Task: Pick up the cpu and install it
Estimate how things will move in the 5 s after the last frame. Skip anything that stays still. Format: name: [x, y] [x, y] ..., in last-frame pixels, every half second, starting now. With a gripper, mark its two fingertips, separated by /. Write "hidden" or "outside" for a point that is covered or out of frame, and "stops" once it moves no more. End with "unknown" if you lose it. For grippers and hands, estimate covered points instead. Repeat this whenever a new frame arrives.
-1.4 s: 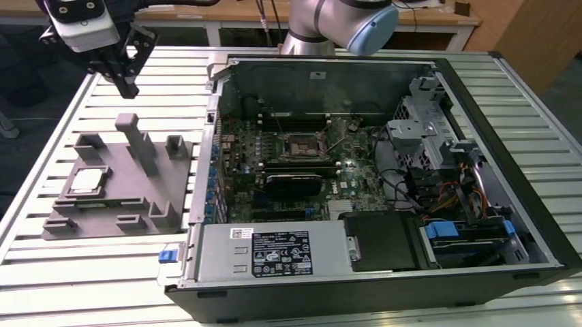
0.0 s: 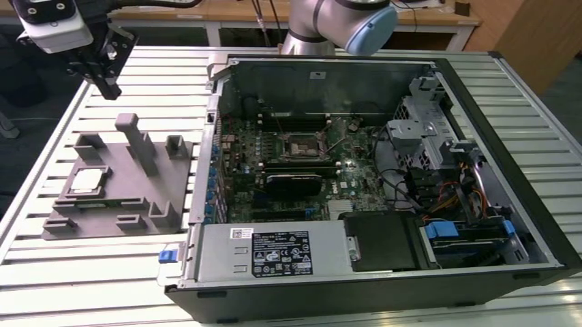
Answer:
gripper: [119, 104]/[118, 104] [114, 104]/[113, 104] [110, 105]/[109, 105] [106, 105]/[105, 105] [103, 105]/[102, 105] [100, 106]/[99, 106] [96, 106]/[95, 106] [92, 106]/[91, 106] [88, 107]/[87, 107] [80, 107]/[79, 107] [68, 108]/[67, 108]

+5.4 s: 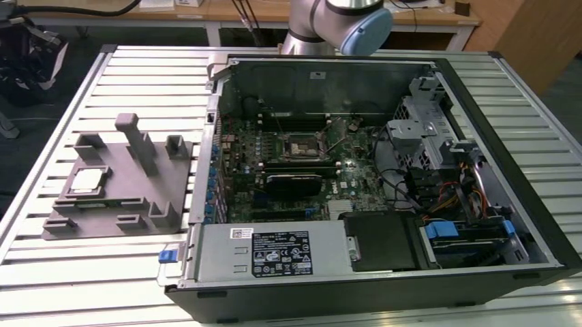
gripper: [59, 109]/[58, 108] [48, 109]/[47, 109] [41, 110]/[40, 110] [37, 110]/[36, 110] [36, 110]/[35, 110] [36, 111]/[35, 111] [37, 112]/[36, 112] [38, 112]/[36, 112] [45, 112]/[28, 112] [52, 113]/[21, 112] [56, 115]/[21, 114]

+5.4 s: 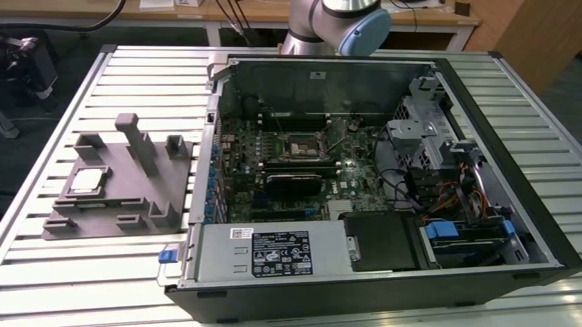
gripper: [57, 116]/[22, 115] [58, 118]/[23, 117] [59, 119]/[25, 118] [60, 120]/[26, 120] [61, 122]/[27, 121] [62, 123]/[28, 122] [63, 124]/[29, 123] [65, 126]/[31, 125] [66, 128]/[33, 128] [69, 133]/[35, 132] [70, 139]/[37, 139]

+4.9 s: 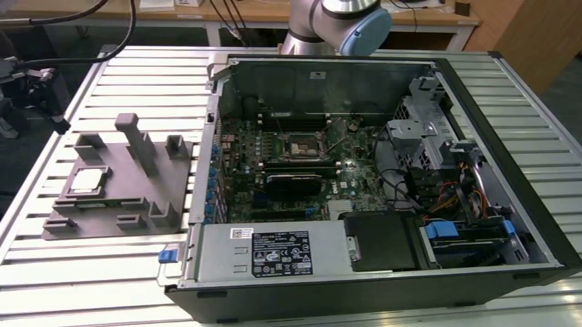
gripper: [70, 138]/[36, 138] [74, 142]/[38, 142] [81, 149]/[40, 149] [83, 153]/[43, 153] [85, 156]/[45, 158] [88, 160]/[49, 161] [90, 163]/[51, 164] [92, 165]/[53, 166] [94, 167]/[56, 169] [96, 170]/[58, 171] [98, 172]/[60, 173]

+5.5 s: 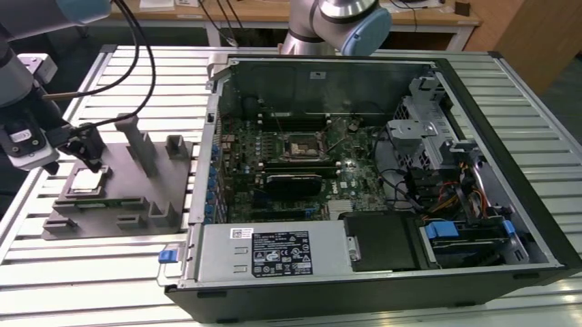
gripper: [101, 174]/[64, 175] [103, 176]/[66, 177] [104, 178]/[68, 179] [106, 179]/[70, 180] [107, 180]/[72, 182] [108, 182]/[73, 182] stops

